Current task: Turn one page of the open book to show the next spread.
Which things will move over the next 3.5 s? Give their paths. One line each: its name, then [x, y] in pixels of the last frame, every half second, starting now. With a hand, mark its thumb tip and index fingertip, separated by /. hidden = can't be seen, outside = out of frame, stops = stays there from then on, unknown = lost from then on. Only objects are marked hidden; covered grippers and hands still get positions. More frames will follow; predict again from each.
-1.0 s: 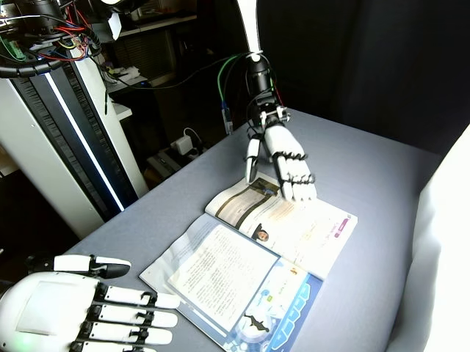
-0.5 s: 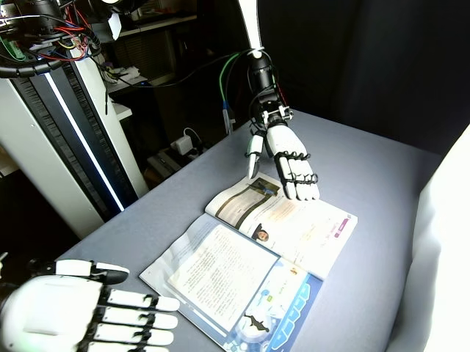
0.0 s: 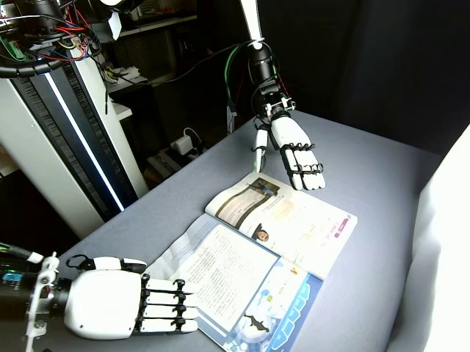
printed book page: [232, 283] [250, 271] [267, 239] [286, 219] [288, 215] [284, 217] stops
left white robot hand: [145, 266]/[195, 288] [166, 253]/[216, 270] [192, 225]/[242, 233] [214, 183]/[261, 178] [205, 149]/[251, 130] [188, 145]/[238, 129] [163, 208]/[221, 218] [143, 232]/[196, 253]
right white robot hand: [258, 172]/[298, 188] [261, 170]/[302, 184] [259, 173]/[299, 189] [260, 171]/[296, 191] [265, 171]/[296, 185] [275, 162]/[309, 170] [265, 151]/[313, 157] [261, 149]/[314, 155]

